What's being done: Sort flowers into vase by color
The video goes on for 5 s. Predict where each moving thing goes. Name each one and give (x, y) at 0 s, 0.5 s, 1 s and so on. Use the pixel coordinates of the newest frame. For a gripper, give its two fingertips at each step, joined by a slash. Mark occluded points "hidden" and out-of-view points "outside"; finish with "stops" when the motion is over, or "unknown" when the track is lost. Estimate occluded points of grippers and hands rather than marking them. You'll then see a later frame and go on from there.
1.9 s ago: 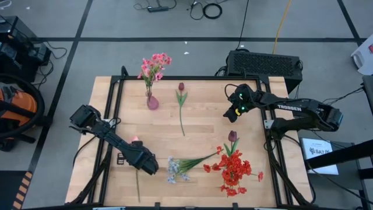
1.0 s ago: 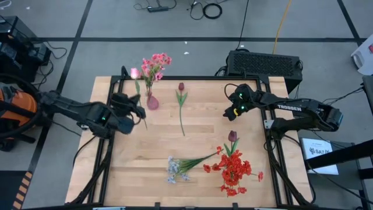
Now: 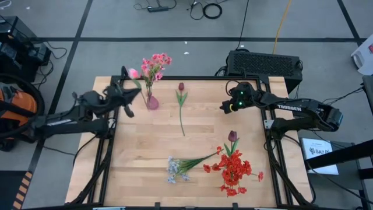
pink tulip: (139, 86) (129, 73) (134, 70) (138, 73) (141, 77) (143, 83) stops
robot's left gripper: (142, 89)/(142, 89) (132, 76)/(132, 76) (137, 71)/(137, 71) (140, 73)/(140, 73) (143, 81)/(143, 81) (144, 85)/(145, 85) (143, 84)/(146, 87) (141, 84)/(144, 88) (134, 84)/(137, 88) (131, 97)/(134, 100) (132, 100)/(135, 102)
robot's right gripper: (219, 108)/(219, 108) (219, 107)/(219, 107) (219, 107)/(219, 107) (219, 107)/(219, 107) (219, 107)/(219, 107) (220, 106)/(220, 106) (220, 106)/(220, 106) (220, 106)/(220, 106) (221, 103)/(221, 103) (217, 98)/(217, 98) (196, 94)/(196, 94)

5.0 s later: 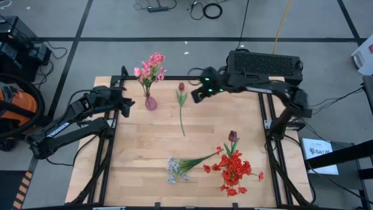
purple tulip: (181, 105) (181, 105) (183, 105) (186, 105) (199, 104) (219, 102) (238, 101) (247, 115) (242, 131) (238, 131) (232, 138)
robot's right gripper: (196, 94)/(196, 94) (182, 96)/(183, 95) (178, 102)/(184, 100) (183, 106)/(189, 104) (191, 115)/(191, 114) (208, 99)/(208, 99) (244, 104)/(244, 104) (251, 125)/(251, 124) (245, 140)/(245, 140) (247, 135)/(247, 135) (242, 136)/(242, 136)

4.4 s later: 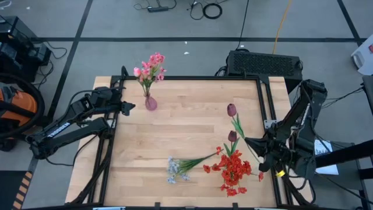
purple tulip: (240, 129) (233, 137) (227, 145) (222, 150) (221, 144) (220, 140) stops
robot's right gripper: (246, 139)/(246, 138) (243, 137)/(243, 137) (244, 131)/(244, 131) (248, 111)/(248, 111) (252, 102)/(252, 102) (237, 95)/(237, 95) (206, 93)/(206, 93) (223, 101)/(223, 101) (230, 109)/(230, 109) (226, 123)/(225, 122) (223, 133)/(220, 131)

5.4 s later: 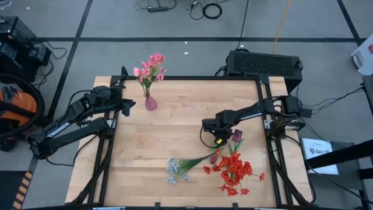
purple tulip: (220, 140) (217, 130) (219, 113) (236, 91) (245, 106) (253, 119) (261, 130) (261, 136) (259, 140) (256, 145) (251, 151)
robot's left gripper: (133, 101)/(136, 103) (133, 101)/(136, 103) (134, 102)/(137, 103) (135, 99)/(138, 101) (138, 104)/(140, 106) (147, 110)/(148, 113) (156, 124)/(158, 127) stops
robot's right gripper: (223, 138)/(221, 137) (219, 136)/(219, 136) (218, 112)/(218, 112) (235, 98)/(235, 98) (241, 114)/(241, 114) (249, 126)/(249, 126) (256, 141)/(256, 141) (266, 146)/(266, 146) (256, 151)/(256, 151) (250, 152)/(250, 152) (245, 158)/(245, 158)

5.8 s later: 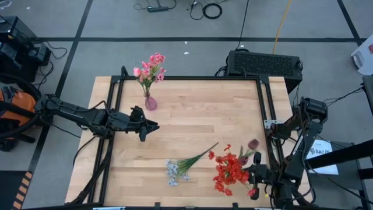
purple tulip: (242, 159) (241, 165) (240, 169) (245, 174) (245, 178) stops
blue flower bunch: (184, 166) (184, 166) (184, 166) (184, 166) (184, 166) (184, 166) (184, 166) (184, 166) (184, 166) (183, 163) (180, 151)
purple tulip: (237, 164) (239, 160) (243, 154) (244, 156) (242, 155) stops
robot's left gripper: (158, 124)/(160, 127) (158, 124)/(160, 127) (158, 124)/(160, 127) (158, 124)/(160, 127) (158, 124)/(160, 127) (165, 131)/(167, 135) (186, 147)/(188, 152) (193, 151)/(194, 156) (195, 155)/(196, 160) (191, 156)/(192, 161) (173, 143)/(173, 143)
robot's right gripper: (235, 171)/(235, 171) (235, 169)/(235, 169) (235, 172)/(236, 170) (242, 174)/(242, 170) (255, 165)/(255, 162) (257, 138)/(257, 138) (256, 134)/(257, 134) (256, 135)/(256, 135) (255, 137)/(255, 137) stops

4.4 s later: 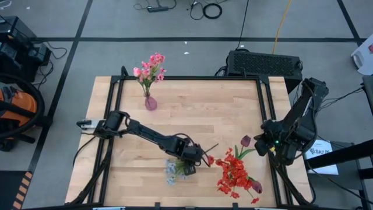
blue flower bunch: (184, 166) (180, 153) (177, 141) (174, 131) stops
robot's left gripper: (193, 157)/(193, 162) (175, 144)/(175, 145) (174, 140)/(173, 140) (176, 137)/(174, 137) (179, 134)/(174, 136) (175, 129)/(174, 135) (178, 134)/(183, 137) (188, 136)/(192, 138) stops
robot's right gripper: (254, 138)/(254, 138) (254, 139)/(254, 139) (254, 139)/(254, 139) (254, 139)/(254, 139) (253, 139)/(253, 139) (253, 132)/(253, 132) (252, 126)/(252, 126) (251, 135)/(251, 135) (248, 134)/(248, 134) (239, 134)/(239, 134) (235, 129)/(235, 129)

